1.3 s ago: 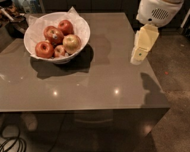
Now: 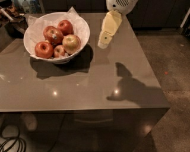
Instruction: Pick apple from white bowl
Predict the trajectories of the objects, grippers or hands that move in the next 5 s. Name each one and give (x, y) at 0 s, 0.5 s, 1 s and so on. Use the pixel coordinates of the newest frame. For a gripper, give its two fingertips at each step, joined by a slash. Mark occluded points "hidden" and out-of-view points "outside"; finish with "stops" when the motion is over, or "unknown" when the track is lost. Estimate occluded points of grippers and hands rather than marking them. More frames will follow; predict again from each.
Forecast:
yellow-fingered robot gripper: (102, 47)/(111, 11) (91, 45)/(99, 10) (83, 43)/(90, 10) (78, 43)/(84, 11) (75, 43)/(82, 12) (73, 44)/(80, 14) (72, 44)/(80, 16) (70, 46)/(81, 20) (67, 47)/(80, 24) (65, 47)/(79, 27) (62, 47)/(78, 30)

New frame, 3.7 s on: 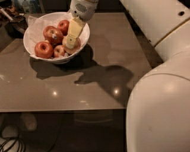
yellow-red apple: (71, 44) (71, 44) (71, 44) (71, 44) (71, 44) (71, 44) (71, 44) (71, 44) (71, 44) (71, 43) (70, 40)
yellow-fingered robot gripper: (69, 47)/(81, 22) (66, 47)/(80, 25) (64, 47)/(79, 28) (62, 47)/(79, 31) (62, 48)/(79, 32) (63, 50)/(79, 34) (64, 51)/(80, 37) (66, 51)/(79, 39) (67, 51)/(78, 39) (67, 50)/(78, 38) (66, 47)/(77, 35)

